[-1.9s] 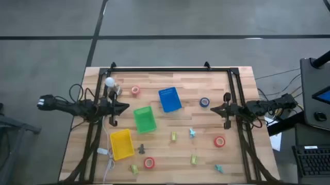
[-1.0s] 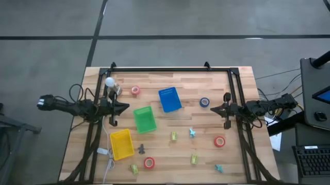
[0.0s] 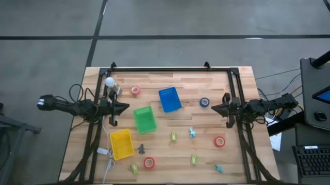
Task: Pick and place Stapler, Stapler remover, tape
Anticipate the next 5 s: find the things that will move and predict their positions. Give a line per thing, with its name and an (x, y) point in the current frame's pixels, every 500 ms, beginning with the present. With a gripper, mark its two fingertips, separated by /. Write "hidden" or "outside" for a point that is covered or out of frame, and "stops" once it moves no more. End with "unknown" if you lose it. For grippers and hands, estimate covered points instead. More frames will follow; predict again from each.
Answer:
blue tape roll: (205, 102) (205, 102) (205, 102) hidden hidden hidden (190, 97) hidden hidden hidden hidden
robot's right gripper: (211, 108)/(211, 108) (205, 114)/(205, 113) (202, 106)/(206, 103) (199, 105)/(203, 102) (200, 106)/(203, 104) (197, 103)/(198, 103) (181, 97)/(182, 96) (169, 99)/(169, 98) stops

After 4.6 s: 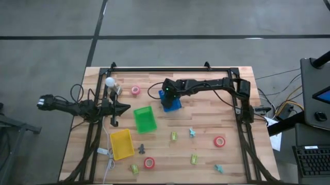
red tape roll: (220, 142) (220, 142) (220, 142) (220, 142) (220, 142) hidden hidden hidden hidden hidden (170, 103)
robot's right gripper: (167, 97)/(168, 96) (166, 99)/(168, 96) (172, 101)/(175, 96) (188, 121)/(191, 116) (208, 141)/(211, 137) (214, 146)/(217, 144) (216, 146)/(219, 143) (215, 143)/(216, 143) (199, 133)/(200, 132) (180, 112)/(181, 110) (170, 104)/(171, 102)

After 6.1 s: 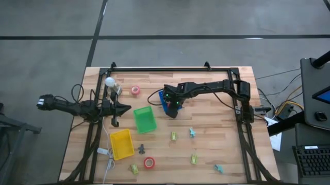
robot's left gripper: (132, 107)/(132, 108) (132, 107)/(132, 108) (132, 107)/(132, 108) (132, 107)/(132, 108) (132, 108)/(132, 108) (129, 103)/(129, 104) (135, 91)/(136, 92) (137, 82)/(144, 84) (136, 87)/(142, 89) (135, 88)/(140, 90) (138, 87)/(139, 88)
robot's right gripper: (171, 110)/(172, 108) (168, 109)/(171, 104) (172, 113)/(174, 107) (181, 123)/(181, 123) (187, 125)/(187, 125) (193, 124)/(193, 124) (191, 121)/(191, 121) (190, 119)/(190, 119) stops

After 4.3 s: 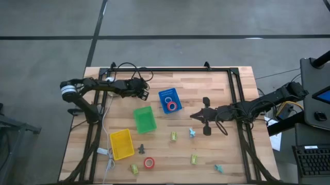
pink tape roll: hidden hidden hidden (163, 88) (166, 91) (168, 93) (170, 96) stops
robot's left gripper: (135, 87)/(141, 90) (137, 88)/(139, 89) (143, 82)/(145, 83) (163, 87)/(164, 88) (170, 93)/(171, 94) (169, 93)/(170, 94) (168, 94)/(171, 96) (170, 104)/(172, 108) (162, 136)/(161, 142) (154, 153)/(153, 159) (149, 157)/(148, 162)

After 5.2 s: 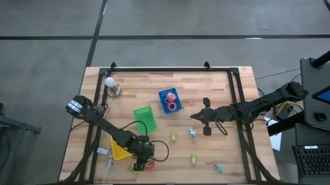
red tape roll: (149, 163) (149, 163) (157, 149) (167, 113) (171, 100) (172, 100) stops
robot's left gripper: (149, 157)/(148, 163) (150, 157)/(150, 161) (158, 143)/(158, 145) (165, 104)/(166, 105) (169, 92)/(171, 94) (171, 96)/(172, 98) (169, 96)/(173, 99) (176, 102)/(180, 106) (177, 120)/(178, 125) (154, 138)/(156, 143) (147, 145)/(149, 150)

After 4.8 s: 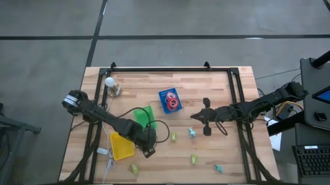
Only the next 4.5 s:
robot's left gripper: (148, 143)/(151, 147) (144, 150)/(145, 155) (145, 150)/(145, 153) (144, 143)/(145, 147) (145, 145)/(145, 148) (143, 144)/(144, 148) (146, 144)/(146, 144) (151, 129)/(151, 129) (148, 115)/(148, 115) (149, 115)/(150, 116)

